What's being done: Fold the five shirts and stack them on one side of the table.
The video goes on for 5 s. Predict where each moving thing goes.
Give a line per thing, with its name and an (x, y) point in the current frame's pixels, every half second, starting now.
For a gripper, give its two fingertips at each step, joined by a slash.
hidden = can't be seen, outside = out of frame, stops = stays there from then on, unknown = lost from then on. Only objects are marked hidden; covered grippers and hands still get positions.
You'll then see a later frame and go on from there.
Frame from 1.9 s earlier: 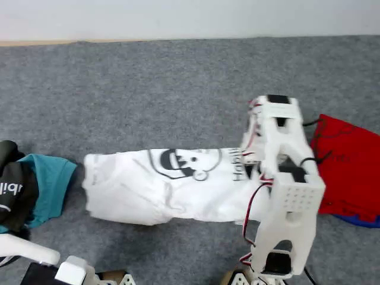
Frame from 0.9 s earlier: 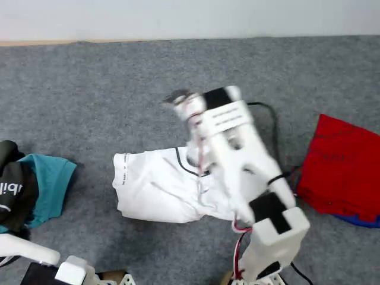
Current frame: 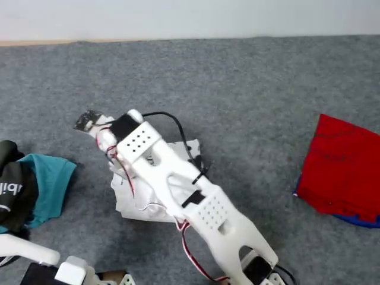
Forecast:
right gripper: (128, 175)/(131, 171) (109, 166)/(113, 162) (156, 177)/(160, 173) (108, 207)/(111, 203) (145, 183)/(149, 180) (195, 222)/(199, 218) (187, 202)/(191, 198) (185, 201)/(189, 198) (188, 210)/(192, 206) (191, 218)/(195, 214) (165, 198)/(169, 195)

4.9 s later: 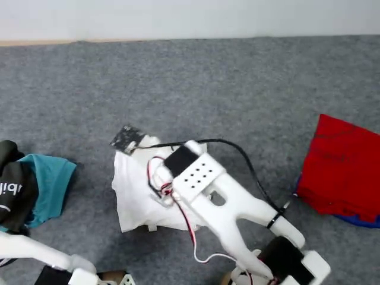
white printed T-shirt: (160, 186) (158, 191) stops
left gripper: outside outside outside outside outside outside outside outside (93, 190)/(88, 189) (103, 189)/(98, 187) (76, 177)/(71, 176)
right gripper: (170, 198)/(175, 194) (150, 201)/(154, 197) (144, 193)/(147, 189) (167, 164)/(171, 161) (154, 175)/(158, 172) (148, 174)/(152, 170) (130, 199)/(133, 195) (160, 169)/(164, 165) (234, 156)/(239, 155) (267, 176)/(273, 175) (237, 170)/(242, 169)

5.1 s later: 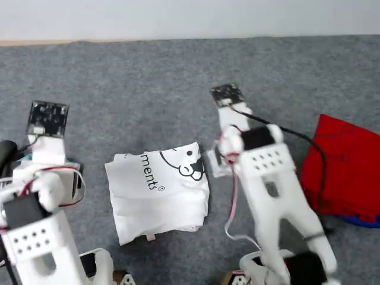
white printed T-shirt: (158, 192) (158, 192) (158, 192) (163, 189) (196, 174) (206, 169) stops
left gripper: (65, 172)/(60, 172) (64, 179)/(59, 179) (63, 186)/(58, 186) (63, 188)/(58, 188) (72, 179)/(66, 179) (94, 170)/(89, 169) (125, 162)/(120, 160) (162, 161)/(157, 158) (176, 174)/(171, 171) (170, 191)/(166, 187) (166, 189)/(161, 185)
right gripper: (224, 165)/(230, 163) (208, 163)/(213, 162) (191, 162)/(196, 160) (193, 161)/(198, 159) (232, 149)/(237, 148) (240, 148)/(245, 147) (250, 126)/(255, 125) (278, 142)/(283, 143) (286, 154)/(292, 154) stops

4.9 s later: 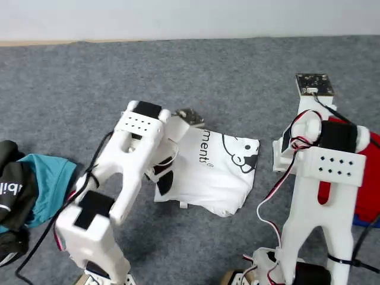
left gripper: (164, 191)/(160, 187) (170, 181)/(166, 178) (175, 167)/(171, 164) (176, 169)/(171, 165) (172, 188)/(167, 185) (151, 189)/(146, 186) (172, 173)/(167, 170) (172, 189)/(167, 185) (172, 181)/(167, 177) (173, 185)/(169, 182) (163, 192)/(159, 189)
right gripper: (287, 155)/(292, 156) (287, 155)/(292, 156) (287, 155)/(292, 156) (287, 155)/(292, 156) (287, 155)/(292, 156) (286, 155)/(292, 156) (275, 154)/(281, 155) stops

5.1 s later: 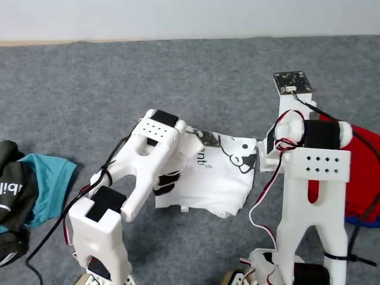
white printed T-shirt: (206, 171) (198, 173) (198, 173) (198, 173) (199, 174) (198, 174) (196, 175) (199, 174) (211, 169) stops
left gripper: (160, 194)/(157, 190) (151, 208)/(148, 204) (151, 188)/(147, 184) (154, 162)/(150, 159) (167, 189)/(163, 185) (152, 194)/(148, 191) (129, 174)/(124, 172) (84, 161)/(79, 159) (82, 164)/(77, 163) (80, 164)/(76, 163) (65, 164)/(61, 162)
right gripper: (273, 154)/(278, 154) (273, 154)/(278, 154) (272, 155)/(277, 155) (241, 143)/(246, 142) (250, 156)/(255, 155) (259, 156)/(264, 155) (250, 148)/(255, 147) (228, 149)/(233, 147) (250, 152)/(255, 151) (215, 151)/(220, 149) (185, 183)/(189, 180)

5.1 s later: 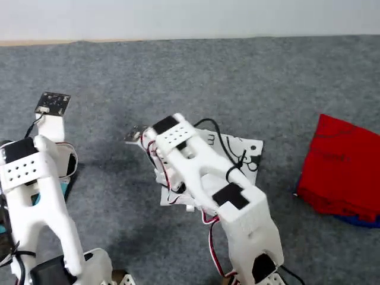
right gripper: (179, 191)/(183, 188) (171, 142)/(176, 140) (180, 165)/(185, 162) (175, 161)/(180, 158) (176, 165)/(181, 162) (179, 172)/(184, 169) (182, 179)/(187, 176) (171, 191)/(176, 188) (192, 184)/(197, 181) (227, 197)/(232, 195) (239, 211)/(245, 209)

